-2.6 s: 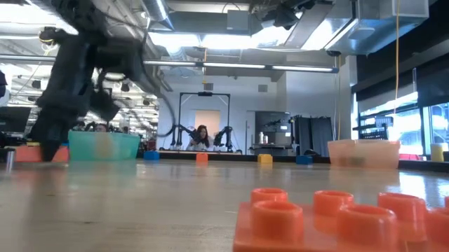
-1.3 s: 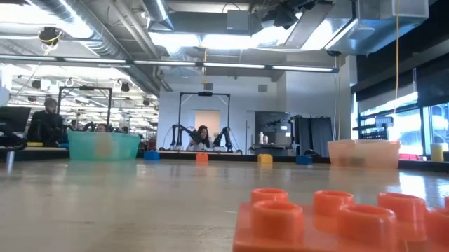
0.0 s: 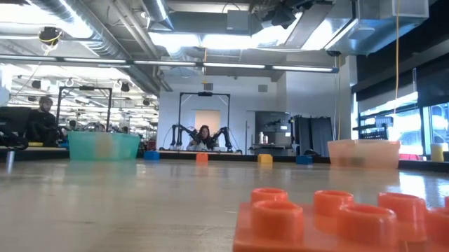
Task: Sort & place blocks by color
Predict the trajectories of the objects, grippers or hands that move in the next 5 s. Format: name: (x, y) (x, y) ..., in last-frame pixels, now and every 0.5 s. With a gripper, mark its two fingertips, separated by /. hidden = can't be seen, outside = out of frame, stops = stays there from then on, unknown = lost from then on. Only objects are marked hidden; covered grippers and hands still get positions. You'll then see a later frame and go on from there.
robot's left gripper: outside outside outside outside outside outside (24, 74)/(28, 69) (50, 79)/(58, 76) (55, 79)/(59, 76) (62, 79)/(65, 76) (66, 78)/(66, 75)
robot's right gripper: (286, 7)/(273, 24) (286, 7)/(273, 24) (286, 7)/(273, 24) (286, 7)/(273, 24) (286, 7)/(272, 24) (279, 5)/(266, 22) (330, 31)/(321, 53) outside/(422, 37) outside outside outside

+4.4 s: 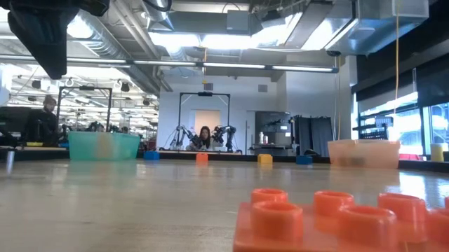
blue block: hidden hidden hidden hidden hidden hidden hidden hidden (406, 90) (368, 98) (358, 124)
robot's left gripper: (60, 79)/(63, 76) (65, 78)/(66, 75) (68, 78)/(66, 74) (72, 77)/(68, 73) (73, 77)/(69, 73) (73, 77)/(69, 73) (73, 77)/(69, 73) (74, 77)/(68, 73) (122, 77)/(119, 74) (178, 81)/(182, 78) (203, 76)/(207, 72)
robot's right gripper: outside outside outside outside outside outside outside outside (377, 90)/(387, 88) (350, 102)/(358, 99) (351, 128)/(358, 126)

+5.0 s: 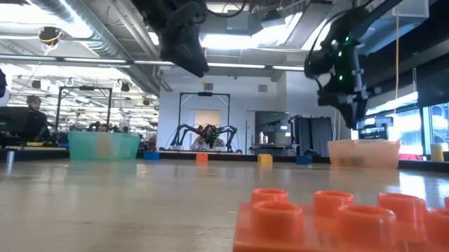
blue block: (358, 124) (354, 146) (354, 155) (353, 160) (353, 160) (355, 159) (356, 159) (358, 158) (360, 159) stops
blue block: (304, 160) (304, 160) (304, 160) (304, 160) (304, 160) (304, 160) (304, 160) (303, 160) (297, 160) (291, 160) (291, 160)
robot's right gripper: (351, 128)/(358, 126) (348, 154)/(355, 150) (336, 139)/(350, 134) (336, 135)/(352, 136) (328, 137)/(340, 136) (287, 129)/(304, 134) (291, 154)/(311, 157) (303, 165)/(322, 164) (299, 161)/(320, 161) (276, 154)/(298, 160) (278, 152)/(299, 157)

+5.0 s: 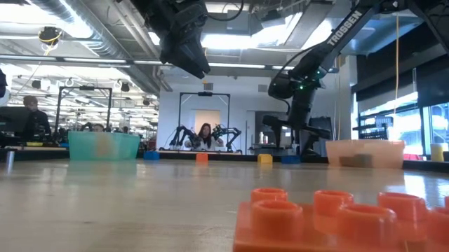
blue block: (291, 160) (291, 160) (295, 160) (295, 160) (295, 160) (295, 160) (295, 160) (300, 153) (320, 123) (352, 118) (365, 133)
robot's right gripper: (278, 152)/(299, 157) (280, 161)/(302, 166) (292, 167)/(316, 167) (290, 166)/(313, 166) (288, 165)/(311, 165) (288, 164)/(311, 164) (291, 162)/(305, 163) (287, 161)/(296, 161) (308, 128)/(316, 126) (347, 120)/(356, 116) (357, 144)/(366, 141)

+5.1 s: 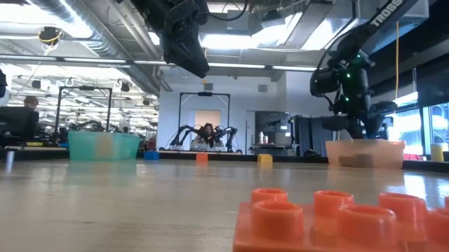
blue block: (366, 137) (366, 160) stops
robot's left gripper: (205, 76)/(208, 71) (205, 76)/(208, 71) (205, 76)/(208, 71) (205, 76)/(208, 71) (204, 77)/(207, 72) (182, 80)/(180, 71) (70, 34)/outside outside outside outside outside
robot's right gripper: (360, 147)/(369, 144) (359, 150)/(374, 144) (353, 150)/(370, 146) (348, 150)/(366, 148) (351, 146)/(368, 145) (345, 83)/(352, 93) outside/(357, 30) outside/(392, 12) outside outside/(317, 10) outside/(313, 14)

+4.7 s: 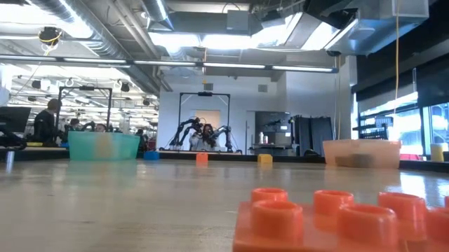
yellow block: hidden hidden hidden hidden hidden hidden hidden hidden (25, 132) (81, 94) (114, 83)
robot's left gripper: outside outside outside outside outside outside outside outside (66, 119)/(54, 111) (128, 64)/(136, 62) (115, 84)/(124, 86)
robot's right gripper: outside/(317, 11) outside/(312, 16) outside/(312, 18) outside/(318, 25) outside/(318, 25) outside/(319, 27) outside/(324, 32) outside/(324, 32) outside/(321, 26) outside/(299, 23) (279, 43)/(287, 53)

